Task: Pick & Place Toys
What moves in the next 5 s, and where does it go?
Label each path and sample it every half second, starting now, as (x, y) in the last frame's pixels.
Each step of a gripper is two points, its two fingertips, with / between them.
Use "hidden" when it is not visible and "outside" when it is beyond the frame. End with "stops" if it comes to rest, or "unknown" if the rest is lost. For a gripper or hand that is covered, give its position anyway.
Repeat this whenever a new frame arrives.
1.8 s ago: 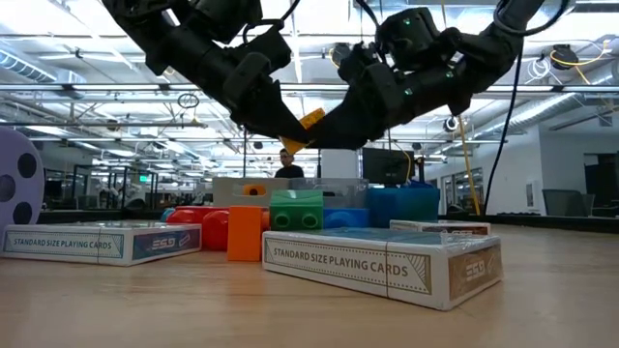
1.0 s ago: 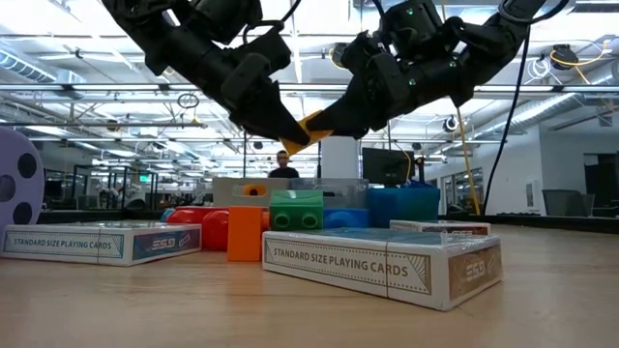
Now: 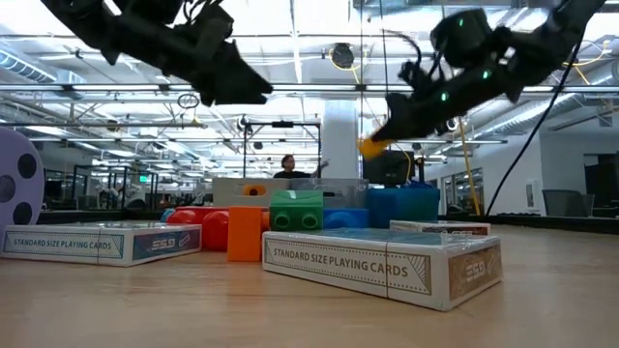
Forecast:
light blue toy block: (181, 221) (181, 221) (181, 221) (181, 221) (181, 221) hidden hidden hidden hidden hidden (232, 211)
robot's left gripper: (267, 101)/(272, 90) (268, 101)/(273, 89) (268, 101)/(274, 89) (265, 108)/(263, 90) (232, 186)/(215, 187) (275, 181)/(273, 188) (267, 181)/(264, 185) (273, 200)/(270, 204) (288, 175)/(289, 172) (278, 188)/(268, 192) (291, 208)/(286, 212)
robot's right gripper: (376, 136)/(380, 137) (383, 173)/(391, 173) (370, 161)/(384, 160) (362, 103)/(372, 110) stops

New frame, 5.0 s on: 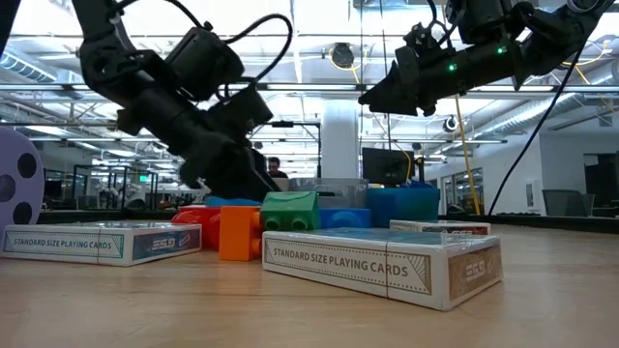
light green toy block: hidden hidden hidden hidden hidden (307, 157) (327, 137) (344, 140) (362, 142) (388, 163) (399, 180)
robot's left gripper: (291, 208)/(286, 212) (282, 195)/(290, 197) (252, 211)/(260, 213) (260, 223)/(264, 227) (272, 211)/(275, 213) (312, 149)/(314, 145) (315, 141)/(317, 138) (315, 143)/(317, 139) (298, 116)/(301, 111) stops
robot's right gripper: (363, 101)/(372, 108) (363, 101)/(372, 108) (363, 102)/(372, 109) (363, 102)/(372, 109) (363, 102)/(371, 110) (357, 105)/(350, 115) (334, 122)/(322, 136) (327, 131)/(321, 137) (353, 137)/(352, 140) (390, 158)/(400, 157) (396, 180)/(409, 177)

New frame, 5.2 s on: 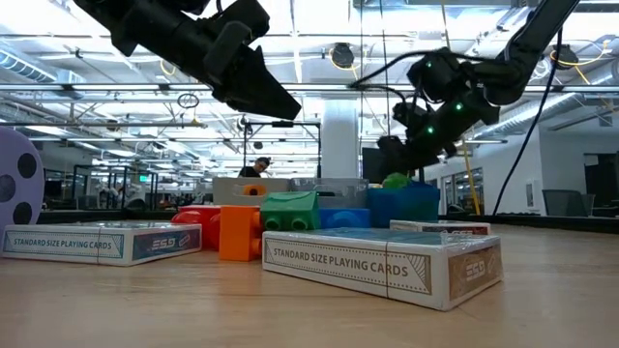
robot's left gripper: (296, 115)/(300, 108) (293, 120)/(296, 113) (254, 170)/(232, 169) (288, 212)/(275, 223) (293, 167)/(293, 164) (278, 192)/(273, 197) (286, 216)/(280, 227) (281, 225)/(283, 233) (281, 224)/(284, 231) (291, 163)/(294, 176) (285, 109)/(290, 135)
robot's right gripper: (386, 173)/(402, 170) (356, 130)/(367, 133) (354, 98)/(359, 105) (354, 99)/(359, 106) (354, 100)/(359, 107) (355, 100)/(359, 107) (355, 100)/(360, 108) (355, 101)/(360, 108) (355, 101)/(360, 108) (352, 97)/(357, 110) (327, 104)/(330, 125)

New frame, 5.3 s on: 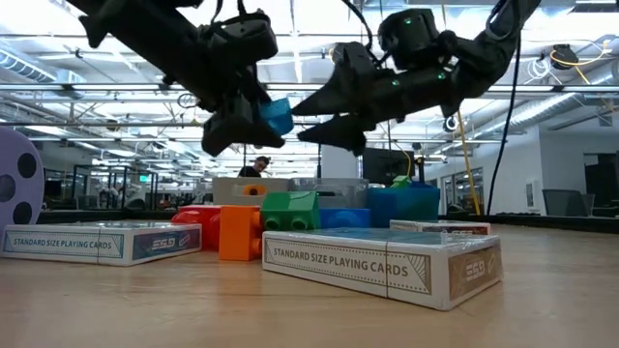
light blue toy block: (274, 117) (281, 113) (283, 114) (285, 121) (287, 130) (349, 143) (373, 168) (369, 180) (364, 184) stops
robot's left gripper: (282, 112)/(287, 138) (290, 107)/(295, 131) (290, 111)/(296, 132) (292, 109)/(298, 131) (290, 84)/(300, 111) (275, 91)/(286, 88) (273, 118)/(287, 104) (273, 117)/(287, 103) (271, 122)/(285, 107) (260, 136)/(229, 111) (241, 207)/(205, 210)
robot's right gripper: (298, 108)/(303, 132) (289, 95)/(291, 122) (286, 97)/(292, 122) (287, 104)/(291, 118) (297, 110)/(299, 122) (352, 132)/(359, 135) (375, 162)/(384, 162) (373, 165)/(386, 164) (365, 148)/(381, 147) (359, 103)/(373, 106) (360, 107)/(374, 110)

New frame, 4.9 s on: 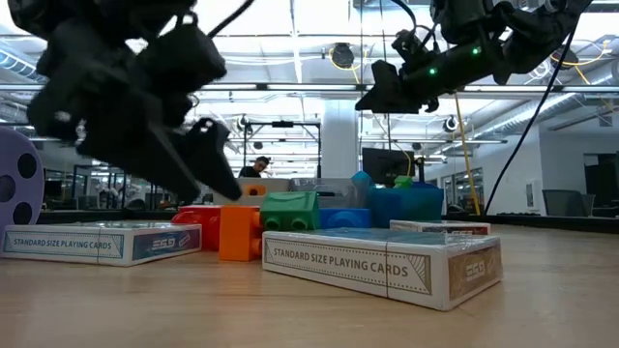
red toy block: (202, 227) hidden hidden (292, 133) (297, 115) (295, 116) (294, 117) (296, 114) (301, 109) (305, 106) (312, 105)
blue playing card box: (102, 243) (139, 214) (114, 231) (93, 246) stops
robot's left gripper: (241, 192)/(200, 189) (248, 224)/(221, 231) (246, 229)/(237, 233) (303, 124)/(304, 136) (299, 114)/(301, 128) (294, 114)/(297, 128) (288, 113)/(294, 126) (301, 118)/(307, 127) (307, 109)/(314, 118) stops
robot's right gripper: (360, 107)/(374, 110) (360, 107)/(374, 110) (360, 107)/(374, 111) (352, 107)/(362, 117) (338, 90)/(343, 111) (310, 95)/(314, 121) (315, 95)/(313, 104) (317, 104)/(315, 99) (319, 116)/(319, 109) (319, 109)/(316, 103) (318, 108)/(318, 104)

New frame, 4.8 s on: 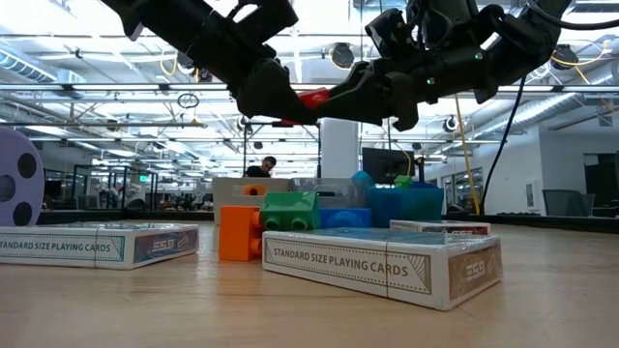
red toy block: (305, 106) (321, 103) (368, 119) (391, 171) (390, 179) (388, 183) (387, 184) hidden hidden hidden (387, 184)
dark blue toy block: (342, 223) (342, 223) (342, 223) (342, 223) (342, 223) (342, 223) (342, 223) (342, 223) (342, 222) (342, 222) (347, 167)
robot's left gripper: (309, 109)/(315, 116) (301, 98)/(316, 112) (281, 77)/(297, 76) (265, 88)/(274, 72) (265, 88)/(274, 72) (265, 89)/(274, 72) (270, 101)/(269, 71) (283, 104)/(282, 79) (287, 75)/(283, 38) (287, 75)/(282, 38) (286, 80)/(281, 44)
robot's right gripper: (319, 110)/(317, 104) (329, 107)/(330, 103) (373, 113)/(380, 111) (391, 165)/(403, 163) (386, 174)/(402, 172) (369, 134)/(386, 134) (353, 75)/(351, 92) (327, 99)/(324, 111) (336, 195)/(329, 195) (337, 234)/(334, 226) (361, 189)/(354, 186)

